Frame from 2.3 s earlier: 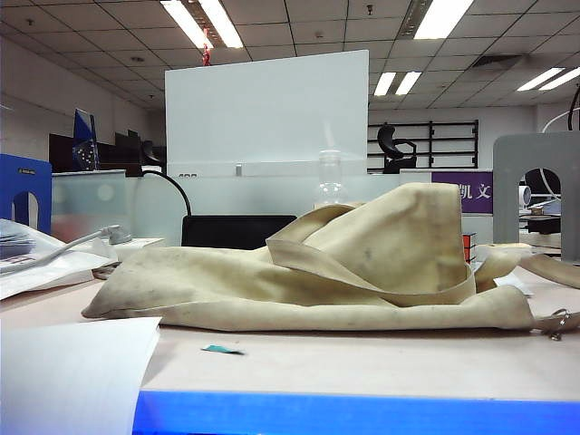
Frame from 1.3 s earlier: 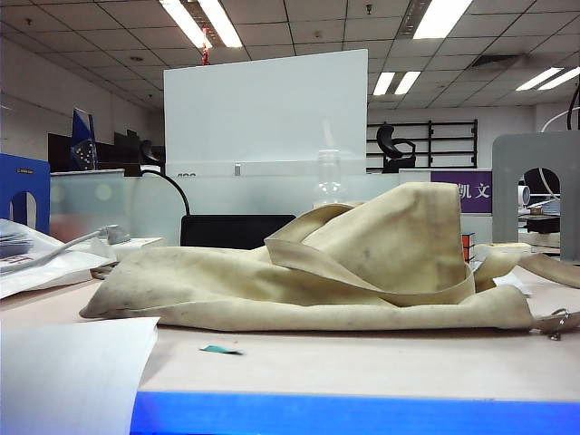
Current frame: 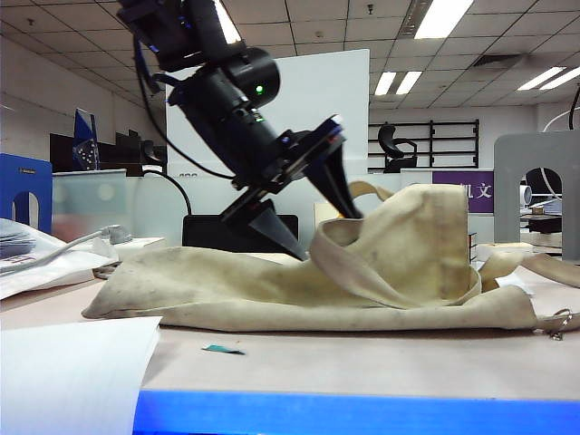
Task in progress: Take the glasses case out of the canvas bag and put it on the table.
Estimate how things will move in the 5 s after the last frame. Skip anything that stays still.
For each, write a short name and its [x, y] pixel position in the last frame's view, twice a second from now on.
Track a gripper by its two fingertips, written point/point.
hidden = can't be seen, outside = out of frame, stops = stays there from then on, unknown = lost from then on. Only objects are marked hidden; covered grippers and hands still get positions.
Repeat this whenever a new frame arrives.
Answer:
beige canvas bag: [326, 271] [327, 269] [326, 270] [324, 271] [349, 277] [357, 229] [323, 245] [299, 268] [290, 292] stops
white paper sheet: [71, 376] [71, 376] [71, 376] [71, 376] [70, 380] [70, 382] [70, 382] [69, 386] [67, 391] stops
small teal scrap: [222, 350] [222, 350] [222, 350] [222, 350] [233, 354] [237, 355] [237, 355] [237, 355] hidden hidden hidden
left gripper: [304, 259]/[361, 223] [322, 206]/[371, 167] [287, 225]/[335, 199] [281, 261]/[332, 243] [304, 222]/[325, 213] [310, 108]/[318, 104] [279, 107]/[301, 98] [264, 133]/[297, 120] [263, 184]/[304, 170] [255, 180]/[297, 155] [246, 175]/[281, 146]

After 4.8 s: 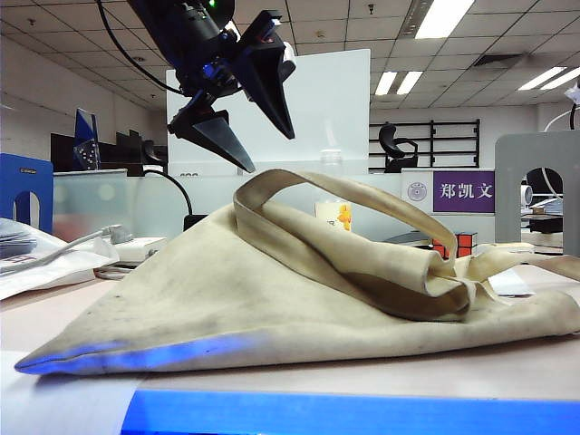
beige canvas bag: [290, 292] [290, 292] [290, 292] [295, 287] [314, 269] [333, 250] [331, 247] [357, 265] [349, 231] [349, 236] [297, 230]
left gripper: [253, 171]/[292, 138] [235, 182]/[265, 162] [257, 204]/[295, 195] [326, 162]/[333, 164] outside outside outside outside outside outside outside
right gripper: outside outside outside outside outside outside [470, 151]/[477, 158] [419, 250]/[432, 255] [418, 249]/[439, 254] [399, 240]/[426, 252] [326, 217]/[359, 236]

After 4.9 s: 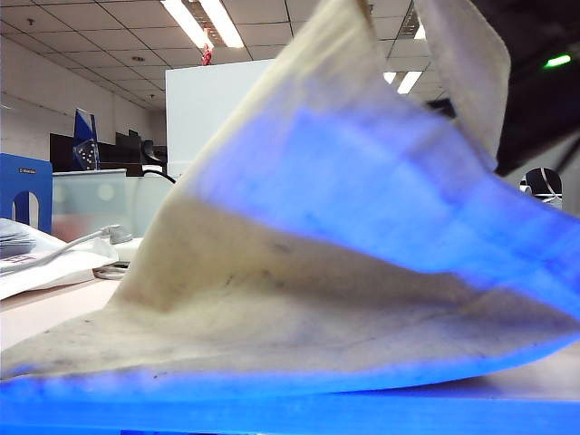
beige canvas bag: [319, 236] [234, 216] [250, 233] [266, 251] [249, 231] [249, 231] [221, 224] [205, 233] [202, 234] [350, 149] [434, 143]
left gripper: outside outside [199, 2]/[206, 0] outside outside outside outside outside outside [154, 112]/[161, 108] [158, 122]/[164, 118]
right gripper: [340, 231]/[372, 249] [299, 166]/[336, 184] [362, 124]/[403, 136] [365, 152]/[416, 167] [332, 184]/[394, 214] [295, 178]/[350, 205] [209, 226]/[260, 250] [164, 278]/[211, 295] [153, 317]/[180, 318] [349, 67]/[363, 72] [480, 65]/[499, 70]

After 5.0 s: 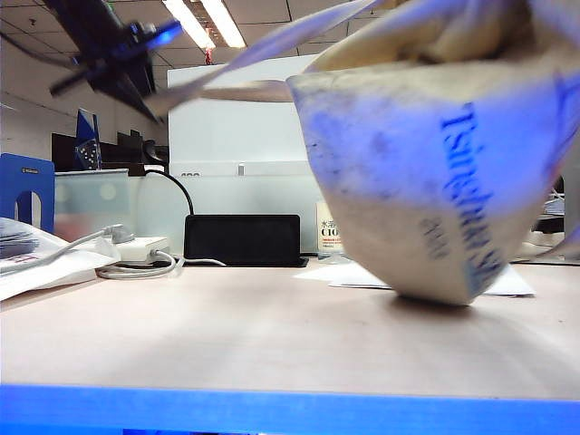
beige canvas bag: [435, 140] [414, 211] [394, 241] [294, 235] [151, 226] [86, 204] [89, 205] [123, 222] [131, 227] stops
left gripper: [159, 123]/[164, 120] [146, 88]/[152, 84] [132, 73]/[139, 68] outside outside outside outside [196, 112]/[206, 108] outside outside outside
right gripper: [480, 59]/[498, 63] [474, 215]/[502, 220] [466, 274]/[508, 278] outside outside outside outside outside outside outside outside

